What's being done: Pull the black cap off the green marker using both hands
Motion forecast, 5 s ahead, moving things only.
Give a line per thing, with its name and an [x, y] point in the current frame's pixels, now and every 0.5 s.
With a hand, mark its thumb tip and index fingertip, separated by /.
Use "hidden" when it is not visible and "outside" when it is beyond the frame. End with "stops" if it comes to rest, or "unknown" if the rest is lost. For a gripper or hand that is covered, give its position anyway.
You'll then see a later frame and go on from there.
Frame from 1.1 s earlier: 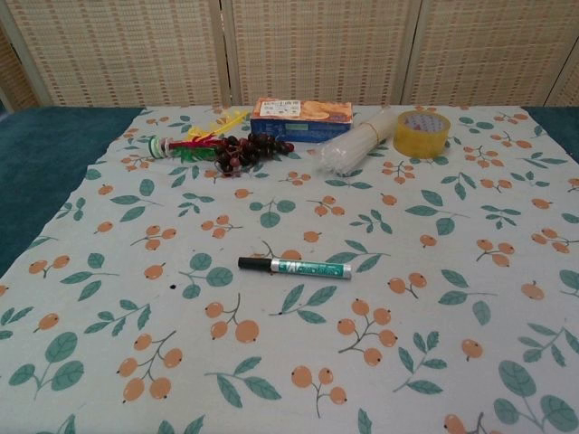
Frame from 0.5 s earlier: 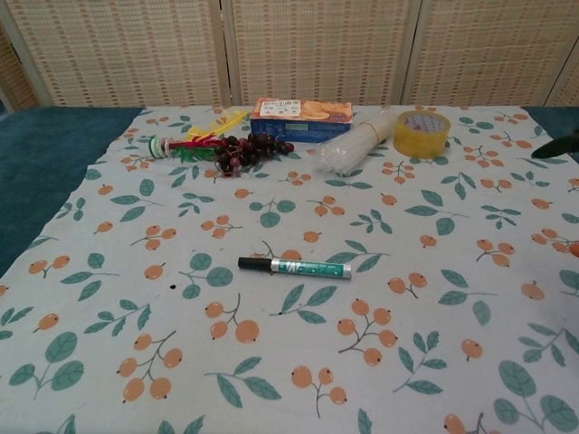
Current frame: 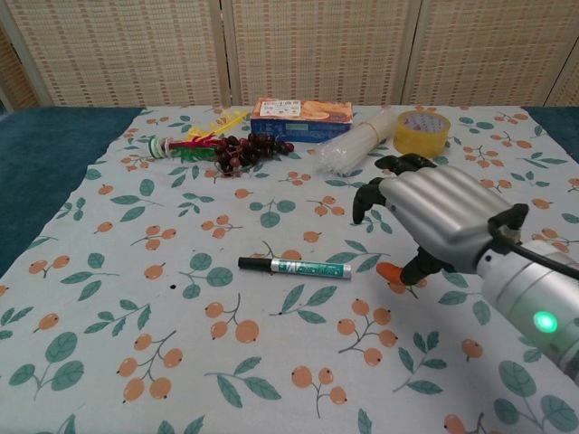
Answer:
green marker: [308, 269] [308, 269] [306, 271] [308, 270] [305, 266] [314, 244] [338, 209] [353, 194] [297, 190] [274, 184] [269, 184]
black marker cap: [255, 264] [255, 264] [254, 264] [257, 274] [254, 260] [261, 231] [285, 184] [304, 159] [245, 152] [223, 143] [218, 144]
left robot hand: outside outside outside outside outside outside outside [111, 145]/[146, 106] [167, 146]/[191, 119] [190, 153]/[208, 128] [207, 157]/[221, 139]
right robot hand: [378, 268]/[357, 222] [335, 285]/[322, 253] [320, 284]/[310, 265] [324, 279]/[318, 262] [320, 278]/[316, 260] [328, 259]/[324, 239] [348, 227]/[347, 207] [359, 214]/[362, 197] [303, 212]/[305, 192] [280, 205]/[283, 184] [277, 208]/[280, 185]

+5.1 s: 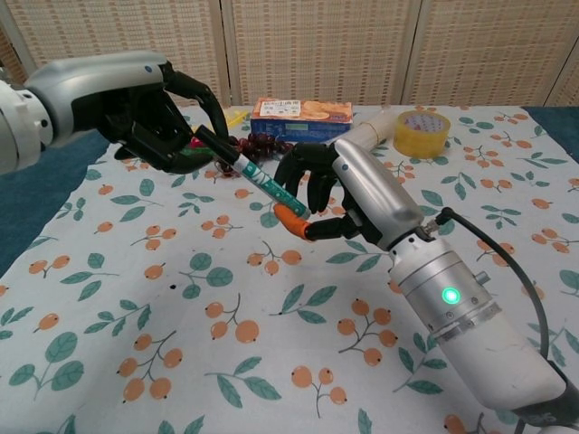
green marker: [268, 184] [269, 185] [261, 191] [259, 192] [259, 190] [274, 184] [306, 188] [328, 212] [336, 239] [335, 252] [335, 252]
black marker cap: [217, 145] [220, 146] [211, 150] [210, 149] [210, 143] [198, 124] [172, 145] [185, 228] [230, 267] stops
left robot hand: [211, 157]/[223, 141] [218, 163]/[226, 145] [217, 159]/[227, 145] [218, 159]/[223, 148] [220, 154]/[223, 143] [208, 135]/[211, 125] [180, 154]/[183, 145] [175, 225]/[184, 211] [190, 236]/[209, 203] [184, 222]/[207, 169] outside
right robot hand: [276, 208]/[280, 185] [276, 208]/[280, 185] [268, 214]/[271, 192] [265, 216]/[269, 193] [265, 215]/[270, 192] [282, 208]/[286, 186] [317, 207]/[317, 187] [344, 225]/[337, 207] [376, 234]/[354, 192] [406, 223]/[367, 146] outside

